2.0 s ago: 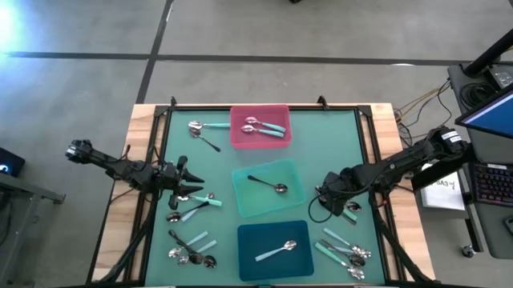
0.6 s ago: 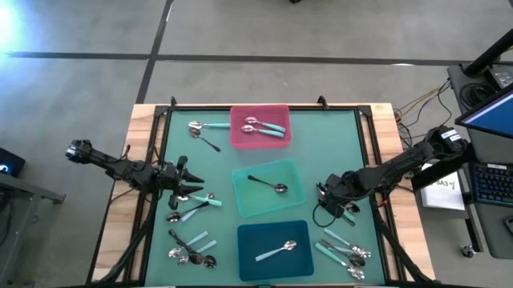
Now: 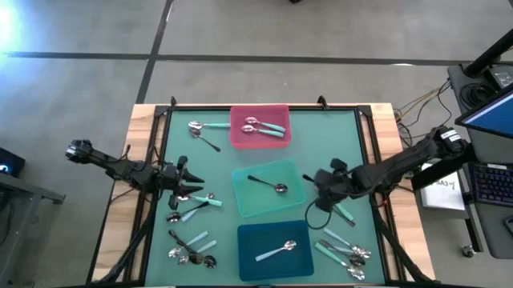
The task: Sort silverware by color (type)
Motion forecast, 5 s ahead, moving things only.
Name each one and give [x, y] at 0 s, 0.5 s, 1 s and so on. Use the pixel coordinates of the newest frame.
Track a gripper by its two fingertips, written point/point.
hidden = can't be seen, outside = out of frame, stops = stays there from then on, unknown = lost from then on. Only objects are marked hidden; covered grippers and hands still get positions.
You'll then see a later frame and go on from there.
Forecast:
black spoon: [324, 188] [295, 189] [283, 190] [268, 193] stops
robot's left gripper: [204, 183]/[204, 188] [204, 183]/[204, 188] [204, 183]/[204, 188] [204, 183]/[204, 188] [204, 183]/[204, 188] [204, 179]/[203, 185] [198, 161]/[198, 167] [205, 153]/[207, 158] [211, 144]/[214, 148] [212, 134]/[215, 138] [215, 129]/[217, 133]
robot's right gripper: [317, 184]/[317, 184] [282, 186]/[282, 186] [271, 189]/[271, 188] [270, 183]/[270, 179] [282, 171]/[282, 167] [291, 169]/[292, 165] [294, 169]/[296, 166] [294, 167]/[296, 164] [295, 168]/[297, 165] [300, 164]/[302, 161] [303, 164]/[305, 161]

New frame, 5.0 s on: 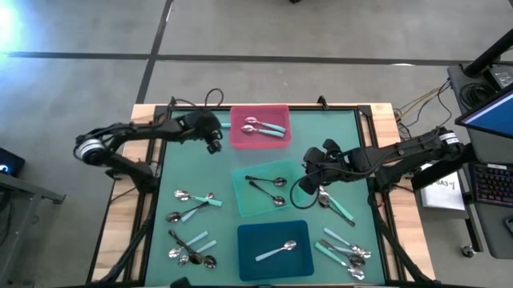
mint-handled spoon: [209, 126] [209, 126] [210, 125] [212, 125] [211, 119] [227, 105] [246, 116] [254, 126] [258, 134] [263, 142] [263, 142]
robot's left gripper: [215, 129]/[217, 133] [210, 124]/[212, 128] [209, 126]/[211, 129] [211, 128]/[211, 129] [209, 120]/[209, 121] [223, 101]/[224, 102] [250, 120]/[250, 121] [248, 129]/[248, 131] [238, 137]/[238, 139] [210, 148]/[210, 151] [208, 143]/[208, 146]

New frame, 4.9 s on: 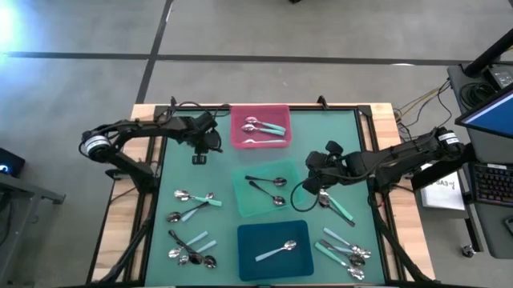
black spoon: [204, 144] [204, 144] [204, 145] [206, 146] [228, 155] [253, 171] [263, 182] [266, 190] stops
robot's left gripper: [208, 145]/[208, 148] [205, 142]/[205, 145] [203, 149]/[203, 152] [208, 147]/[208, 148] [225, 139]/[225, 139] [256, 176]/[256, 176] [261, 180]/[261, 182] [260, 190]/[260, 193] [235, 223]/[234, 226] [209, 245]/[209, 249] [205, 249]/[206, 253]
robot's right gripper: [307, 165]/[309, 162] [308, 165]/[310, 162] [308, 165]/[310, 162] [308, 165]/[310, 162] [308, 165]/[310, 162] [308, 165]/[310, 162] [308, 167]/[310, 164] [309, 187]/[311, 184] [317, 210]/[319, 207] [323, 220]/[323, 216] [334, 240]/[335, 236]

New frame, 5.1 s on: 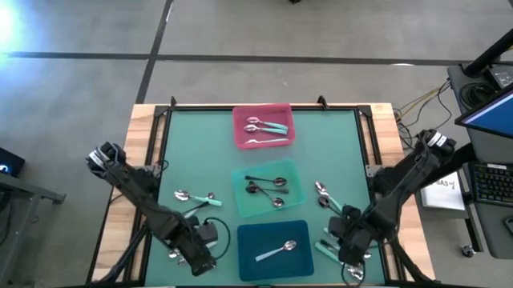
light-blue-handled spoon: [343, 242] [343, 242] hidden hidden hidden [330, 231] [312, 248] [298, 256] [287, 260] [277, 263] [277, 263]
robot's left gripper: [205, 250]/[206, 254] [207, 253]/[208, 256] [205, 255]/[206, 258] [206, 254]/[206, 258] [206, 254]/[206, 258] [206, 254]/[206, 258] [206, 254]/[206, 258] [206, 254]/[206, 258] [187, 260]/[188, 263] [184, 248]/[184, 251] [190, 238]/[190, 242]
robot's right gripper: [338, 245]/[338, 241] [341, 241]/[341, 239] [337, 243]/[338, 237] [336, 242]/[338, 236] [337, 238]/[337, 237] [327, 231]/[327, 230] [300, 249]/[300, 248] [289, 260]/[288, 255] [291, 261]/[289, 252] [290, 260]/[289, 252] [289, 257]/[287, 249]

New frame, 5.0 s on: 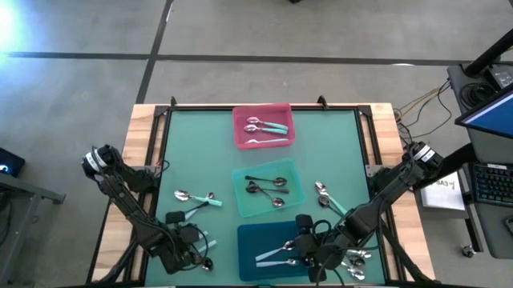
black spoon: [196, 255] [197, 260] [198, 261] [199, 261] [199, 262] [200, 262] [196, 259] [196, 259] [196, 259] [200, 254] [212, 240]
robot's left gripper: [190, 238]/[190, 242] [192, 243]/[192, 247] [191, 248]/[190, 251] [193, 248]/[192, 251] [194, 248]/[192, 252] [194, 245]/[191, 252] [196, 242]/[193, 249] [197, 244]/[193, 250] [198, 242]/[194, 247] [195, 246]/[195, 247] [204, 240]/[203, 241]

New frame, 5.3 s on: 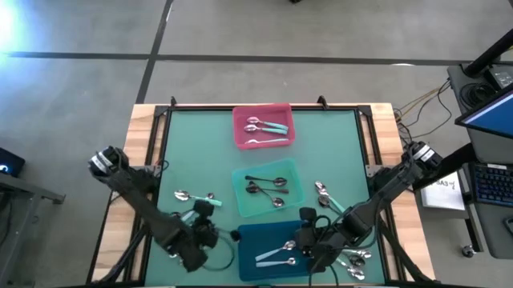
black spoon: [220, 231] [261, 188] [266, 183] [270, 177] stops
robot's left gripper: [215, 224]/[215, 225] [254, 185]/[254, 186] [257, 181]/[257, 184] [250, 185]/[251, 189] [214, 203]/[216, 207] [212, 201]/[213, 206] [217, 202]/[217, 209] [217, 198]/[217, 206] [216, 198]/[216, 204] [217, 201]/[216, 205] [222, 198]/[221, 202]
robot's right gripper: [292, 247]/[291, 239] [295, 239]/[295, 231] stops

